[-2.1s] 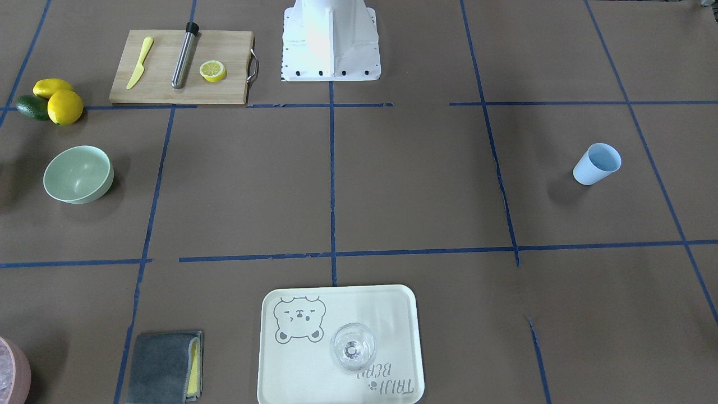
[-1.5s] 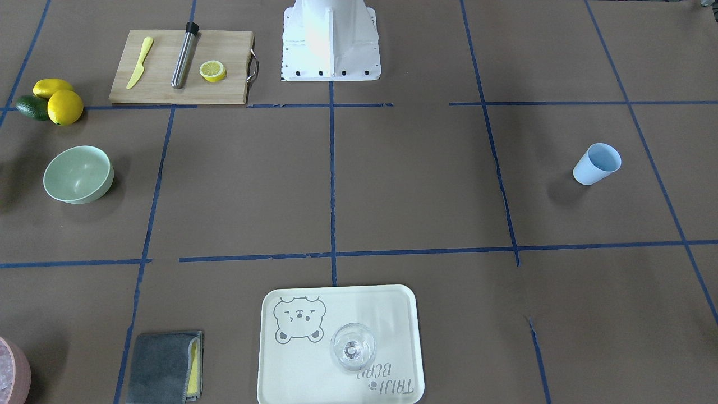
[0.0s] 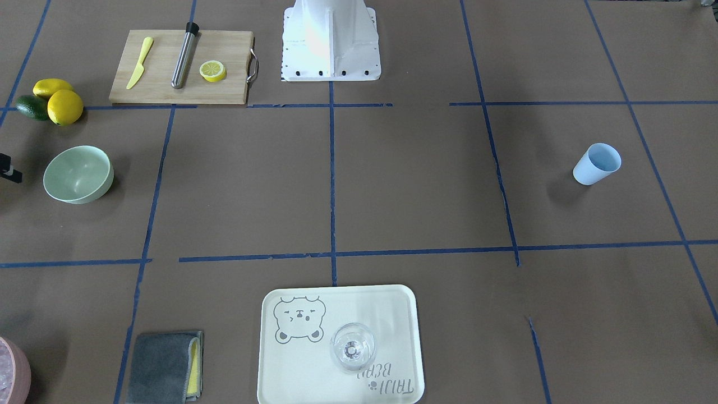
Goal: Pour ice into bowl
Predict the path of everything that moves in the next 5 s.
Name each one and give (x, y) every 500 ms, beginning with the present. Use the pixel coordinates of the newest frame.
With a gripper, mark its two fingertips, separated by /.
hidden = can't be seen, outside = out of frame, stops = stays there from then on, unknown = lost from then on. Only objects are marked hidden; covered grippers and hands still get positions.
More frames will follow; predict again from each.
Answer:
green bowl: (79, 175) (79, 175) (84, 174) (102, 173) (119, 171) (253, 168) (393, 165) (391, 164) (388, 164) stops
robot's left gripper: outside outside outside outside outside outside outside outside outside outside (706, 157)/(663, 143)
robot's right gripper: (19, 178)/outside (68, 182)/(30, 188) (79, 177)/(49, 181) (71, 177)/(69, 178) (137, 179)/(135, 179) (293, 169)/(291, 169) (372, 168)/(370, 168) (368, 165)/(367, 165) (360, 161)/(354, 161) (358, 156)/(327, 153) (290, 153)/(255, 150)

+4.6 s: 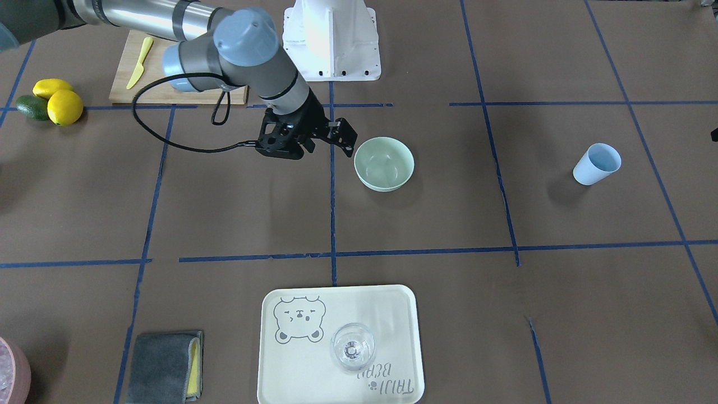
robot's left gripper: outside/(717, 137) (695, 155)/(652, 141) (650, 155)/(607, 137) (649, 145)/(608, 129) (646, 133)/(607, 122) (643, 136)/(606, 132) (639, 141)/(601, 139) (629, 140)/(592, 139) (625, 143)/(588, 142) (617, 152)/(580, 152) (615, 158)/(578, 160)
robot's right gripper: (348, 154)/(315, 150) (283, 154)/(249, 151) (277, 155)/(243, 152) (273, 158)/(239, 155) stops

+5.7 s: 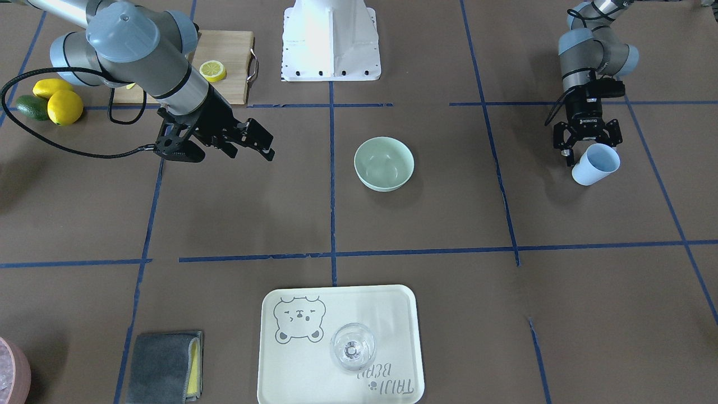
light blue cup: (596, 164) (597, 164) (599, 165) (595, 164) (590, 163) (547, 151) (495, 136) (453, 127) (435, 132) (429, 139) (424, 147)
robot's left gripper: (609, 165)/(572, 167) (618, 168)/(582, 171) (620, 173)/(583, 177) (618, 177)/(584, 181) (607, 178)/(579, 180) (561, 176)/(530, 175) (504, 162)/(472, 158) (459, 145)/(431, 140) (443, 147)/(422, 148) (429, 147)/(422, 153) (416, 154)/(417, 161)
robot's right gripper: (271, 157)/(237, 155) (272, 157)/(238, 155) (272, 157)/(237, 155) (272, 157)/(237, 155) (272, 157)/(238, 155) (272, 157)/(238, 155) (270, 157)/(236, 155) (261, 157)/(228, 156) (252, 162)/(220, 159) (248, 164)/(215, 161) (246, 165)/(214, 162)

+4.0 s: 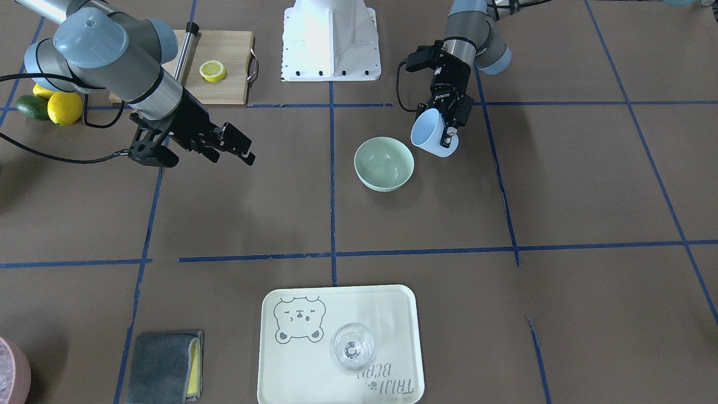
light blue cup: (433, 132) (428, 140) (424, 148) (419, 155) (419, 155) (423, 156) (439, 158) (472, 158) (519, 157) (565, 155) (592, 157)
robot's left gripper: (442, 147)/(422, 149) (428, 147)/(422, 154) (414, 155)/(416, 162) (411, 165)/(421, 170) (412, 166)/(426, 171) (412, 165)/(426, 169) (433, 169)/(434, 174) (474, 171)/(453, 174) (523, 179)/(492, 184) (578, 171)/(549, 172) (619, 169)/(590, 171)

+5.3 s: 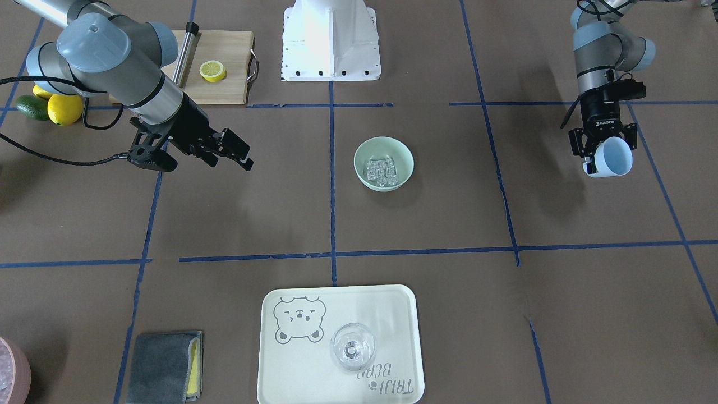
light blue cup: (608, 158) (603, 172) (603, 176) (604, 179) (604, 180) (603, 180) (601, 178) (597, 175) stops
robot's left gripper: (622, 172)/(593, 175) (616, 186)/(589, 189) (615, 194)/(588, 197) (614, 195)/(587, 199) (621, 194)/(593, 198) (620, 193)/(592, 197) (612, 192)/(585, 195) (611, 186)/(574, 189) (604, 168)/(569, 167) (599, 146)/(563, 139) (612, 126)/(576, 117)
robot's right gripper: (250, 167)/(218, 164) (251, 166)/(219, 163) (252, 165)/(220, 163) (254, 164)/(221, 162) (255, 163)/(223, 161) (255, 164)/(222, 161) (255, 164)/(222, 161) (255, 163)/(223, 161) (257, 162)/(225, 160) (259, 162)/(226, 160) (268, 157)/(235, 156)

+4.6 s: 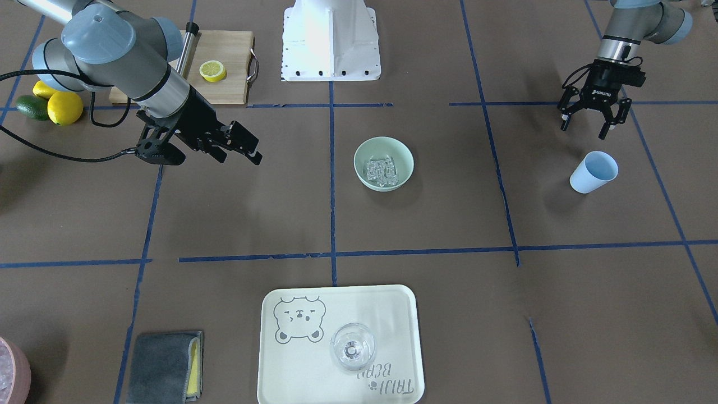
green bowl: (384, 164) (384, 164) (384, 164) (384, 164) (384, 164) (384, 164) (381, 163) (362, 155) (343, 147) (272, 144) (192, 149)
ice cubes: (381, 172) (381, 172) (381, 172) (381, 172) (381, 172) (381, 172) (379, 171) (362, 162) (344, 154) (279, 150) (204, 153)
robot's left gripper: (600, 141)/(564, 133) (613, 124)/(578, 115) (637, 128)/(600, 116) (691, 139)/(647, 127) (699, 142)/(653, 129) (699, 142)/(654, 130) (700, 142)/(654, 130) (700, 142)/(655, 130) (701, 141)/(655, 129) (704, 141)/(660, 130) (705, 150)/(663, 138)
robot's right gripper: (259, 161)/(226, 160) (276, 153)/(244, 153) (328, 140)/(294, 142) (368, 151)/(334, 150) (383, 158)/(346, 155) (375, 160)/(340, 157) (365, 160)/(341, 159) (358, 158)/(355, 158) (335, 148)/(332, 148) (254, 145)/(252, 145) (140, 150)/(138, 150)

